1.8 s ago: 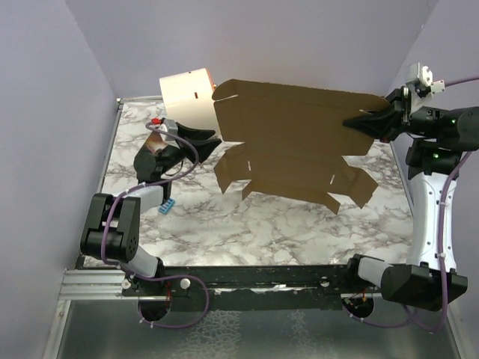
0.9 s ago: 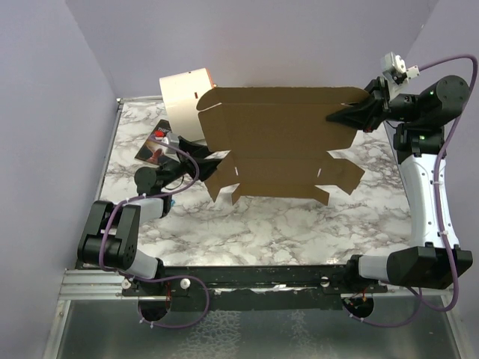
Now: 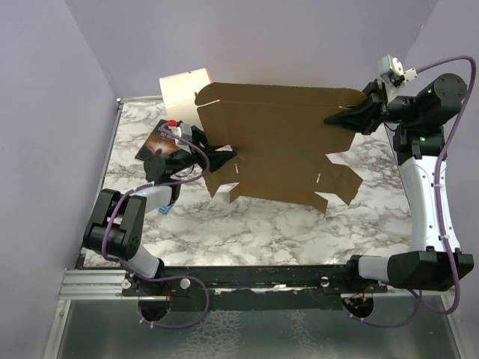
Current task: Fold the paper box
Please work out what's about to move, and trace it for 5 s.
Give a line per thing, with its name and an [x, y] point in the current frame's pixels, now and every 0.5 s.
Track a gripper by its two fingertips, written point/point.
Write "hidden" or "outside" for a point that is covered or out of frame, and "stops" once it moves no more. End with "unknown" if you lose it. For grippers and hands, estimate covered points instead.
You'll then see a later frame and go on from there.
brown cardboard box: [277, 143] [278, 144] [278, 144] [279, 147] [278, 141] [278, 136] [280, 133] [283, 136] [285, 147] [281, 161] [280, 165]
robot's left gripper: [232, 140]/[236, 151] [236, 144]/[237, 147] [237, 145]/[237, 147] [237, 146]/[238, 148] [221, 136]/[225, 147] [180, 137]/[195, 147] [183, 150]/[197, 154] [186, 161]/[201, 163] [197, 163]/[213, 166] [199, 156]/[212, 158] [200, 162]/[214, 164]
robot's right gripper: [324, 119]/[324, 118] [324, 118]/[324, 116] [326, 113]/[326, 112] [325, 114]/[325, 112] [325, 115]/[325, 113] [325, 110]/[325, 109] [324, 107]/[324, 106] [325, 112]/[325, 111] [322, 125]/[322, 124] [320, 134]/[321, 133] [320, 134]/[320, 133]

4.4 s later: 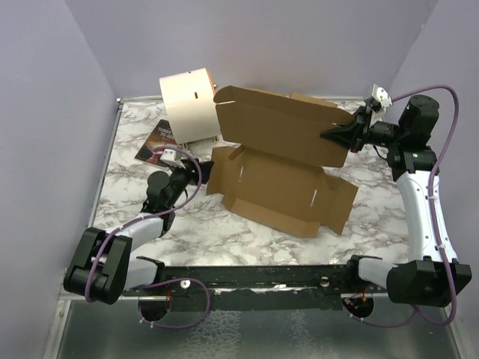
brown cardboard box: [281, 160] [281, 164] [280, 165] [281, 152] [282, 139] [280, 142] [277, 146] stops
robot's left gripper: [199, 158]/[212, 161] [202, 162]/[215, 164] [207, 175]/[214, 175] [213, 156]/[214, 156] [218, 158]/[218, 158] [215, 165]/[215, 166] [213, 166]/[216, 168] [203, 168]/[213, 172] [184, 171]/[192, 171] [194, 162]/[201, 162] [207, 166]/[213, 169]
robot's right gripper: [321, 133]/[321, 132] [320, 135]/[320, 134] [320, 134]/[320, 133] [319, 126]/[319, 125] [319, 124]/[319, 123] [316, 138]/[316, 137] [316, 142]/[316, 142] [316, 146]/[316, 145] stops

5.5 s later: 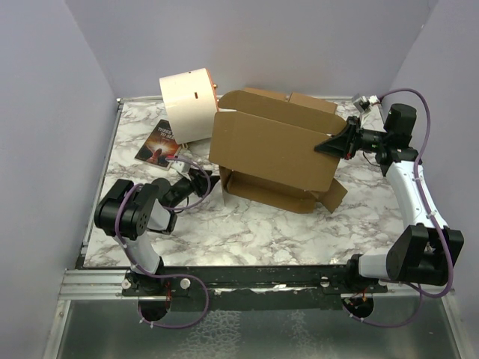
brown cardboard box: [277, 150] [277, 150] [278, 149] [278, 148] [279, 146] [279, 144] [278, 142] [281, 138] [283, 134] stops
robot's left gripper: [213, 171]/[220, 176] [219, 173]/[226, 181] [221, 172]/[231, 181] [222, 168]/[234, 179] [225, 165]/[235, 174] [227, 165]/[235, 172] [225, 163]/[237, 172] [228, 158]/[240, 167] [231, 151]/[243, 160] [232, 142]/[245, 150] [235, 139]/[245, 145]
robot's right gripper: [316, 147]/[316, 146] [316, 147]/[316, 146] [316, 147]/[316, 146] [316, 147]/[316, 146] [316, 146]/[316, 146] [316, 147]/[316, 146] [316, 146]/[316, 145] [316, 141]/[316, 140] [319, 133]/[319, 133] stops

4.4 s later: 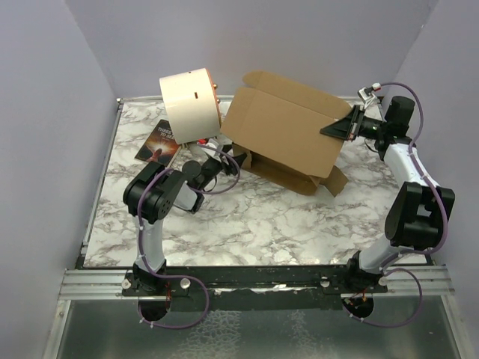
brown cardboard box: [286, 132] [286, 132] [286, 132] [285, 133] [287, 138] [288, 153] [284, 170] [284, 174] stops
robot's left gripper: [232, 145]/[245, 153] [235, 138]/[245, 144] [235, 145]/[242, 149] [241, 144]/[241, 144] [237, 149]/[237, 149] [233, 178]/[233, 178] [229, 189]/[233, 189] [229, 191]/[234, 192] [229, 191]/[229, 191] [226, 188]/[232, 190] [230, 182]/[236, 184]
robot's right gripper: [320, 131]/[320, 131] [320, 131]/[320, 131] [320, 130]/[320, 130] [320, 128]/[320, 128] [325, 119]/[325, 119] [324, 138]/[324, 137] [321, 149]/[321, 149] stops

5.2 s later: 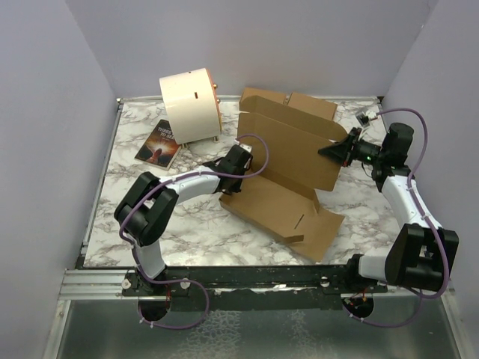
brown cardboard box: [286, 175] [285, 174] [284, 174] [284, 173] [282, 169] [278, 164] [265, 157] [262, 154] [261, 153] [257, 152] [256, 150]
robot's left gripper: [231, 185]/[235, 186] [233, 185]/[234, 185] [229, 183]/[236, 185] [231, 183]/[235, 184] [232, 183]/[234, 184] [231, 182]/[232, 182] [217, 184]/[218, 184] stops
robot's right gripper: [320, 150]/[320, 149] [319, 150]/[319, 150] [319, 150]/[319, 150] [319, 150]/[319, 150] [314, 149]/[314, 148] [310, 140]/[310, 139] [307, 142]/[317, 130] [320, 172]/[335, 167] [315, 187]/[322, 188] [312, 183]/[313, 183] [305, 175]/[306, 175]

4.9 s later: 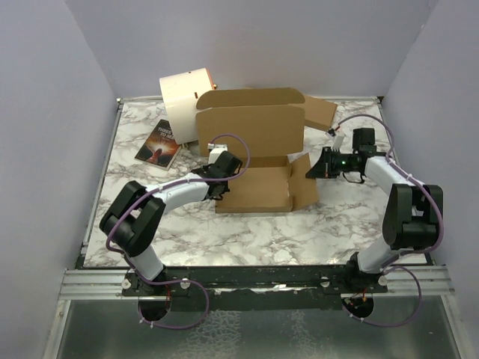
robot's left gripper: [218, 187]/[218, 187] [221, 187]/[221, 187] [222, 187]/[222, 187] [222, 187]/[223, 187] [222, 187]/[223, 187] [222, 187]/[223, 187] [224, 187]/[224, 187] [224, 189]/[226, 188] [226, 189]/[236, 188] [229, 191]/[237, 191] [231, 193]/[234, 193]
robot's right gripper: [306, 175]/[306, 175] [295, 175]/[299, 174] [291, 180]/[299, 179] [292, 181]/[296, 182] [293, 182]/[297, 184] [292, 185]/[298, 186] [290, 188]/[295, 187] [296, 184]/[297, 183] [298, 181]/[299, 180] stops

